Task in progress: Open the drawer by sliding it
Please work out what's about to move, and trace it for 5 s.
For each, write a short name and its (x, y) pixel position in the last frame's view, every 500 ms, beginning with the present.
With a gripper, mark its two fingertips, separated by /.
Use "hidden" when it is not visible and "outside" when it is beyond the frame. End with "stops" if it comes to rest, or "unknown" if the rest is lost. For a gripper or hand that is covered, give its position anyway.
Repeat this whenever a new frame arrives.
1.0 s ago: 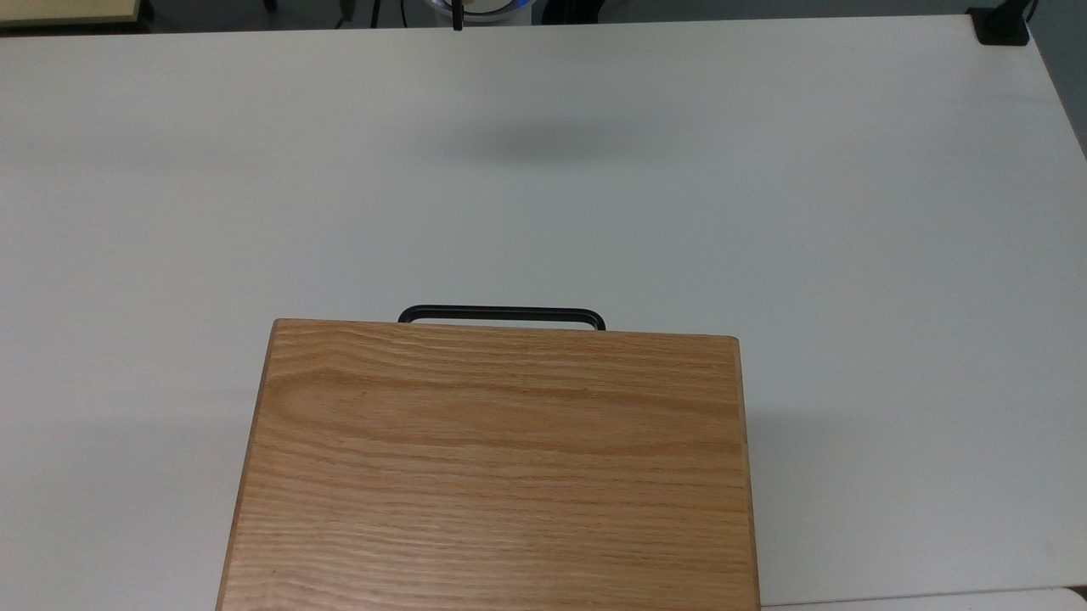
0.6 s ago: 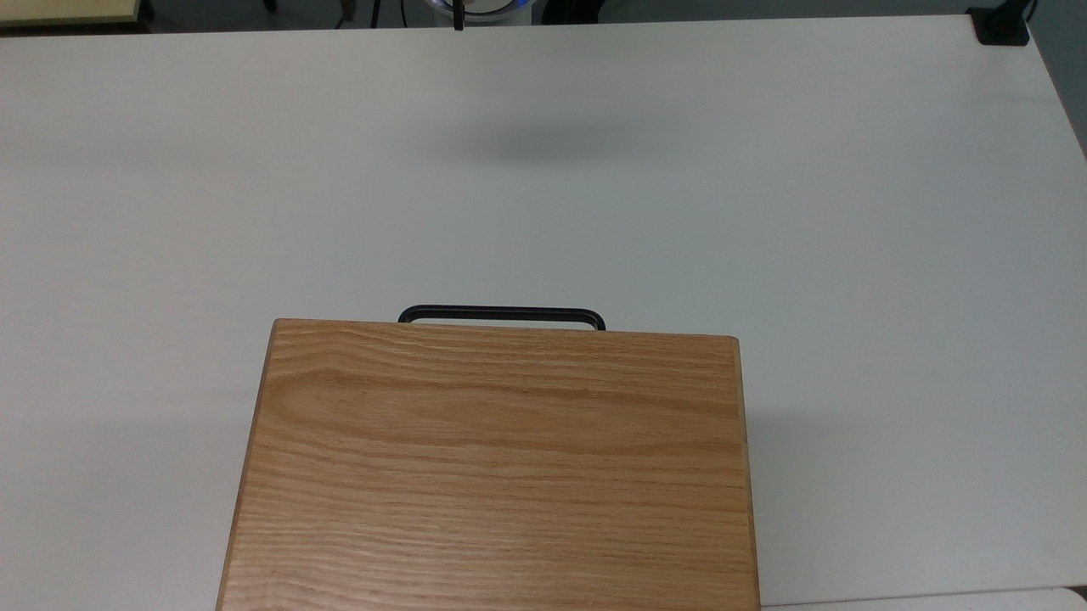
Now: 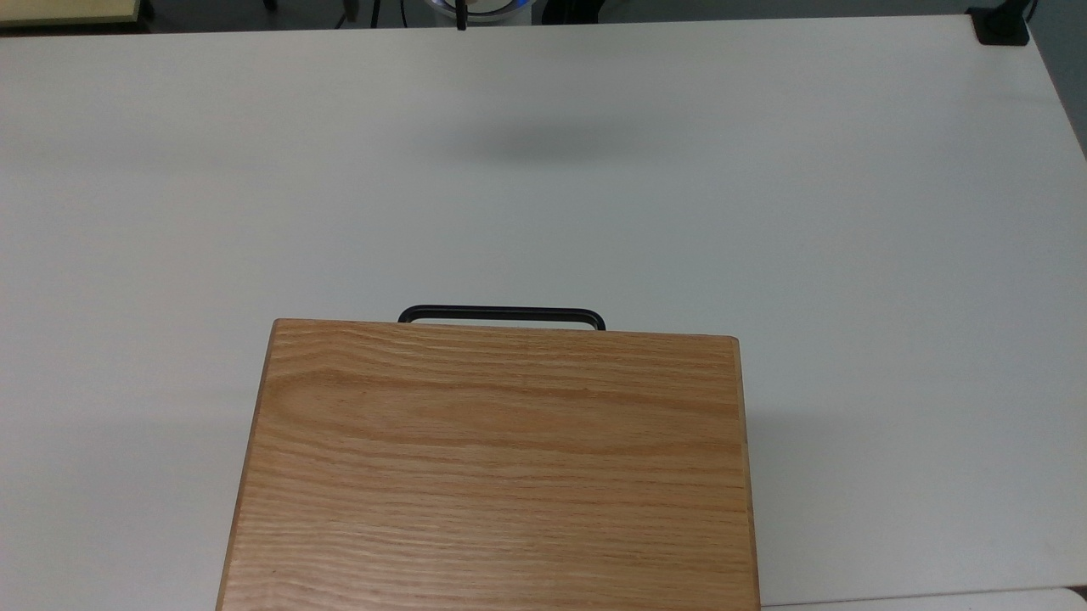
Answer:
wooden drawer with black handle: (499, 462) (499, 462) (499, 462) (499, 462) (499, 462) (499, 462) (499, 465) (499, 465) (499, 453) (503, 375) (508, 296)
gripper: (364, 12)/(462, 20) (410, 13)/(502, 36) (483, 97)/(533, 139) (479, 190)/(489, 211) (465, 256)/(471, 280) (465, 286)/(470, 311) (463, 310)/(466, 328) (470, 313)/(473, 329) (473, 315)/(475, 325) (480, 224)/(485, 234) (483, 157)/(489, 169)

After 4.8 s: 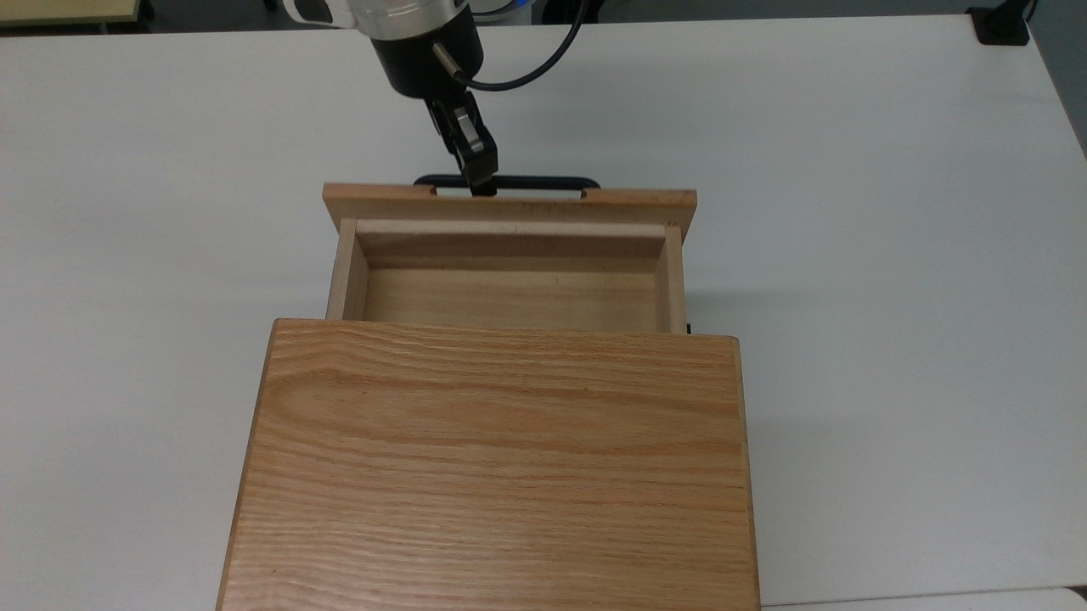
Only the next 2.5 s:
wooden drawer with black handle: (506, 316) (510, 267) (511, 240) stops
gripper: (481, 178)/(487, 189) (485, 136)/(492, 147) (486, 109)/(493, 121) (478, 78)/(509, 121) (459, 41)/(512, 95) outside/(496, 32)

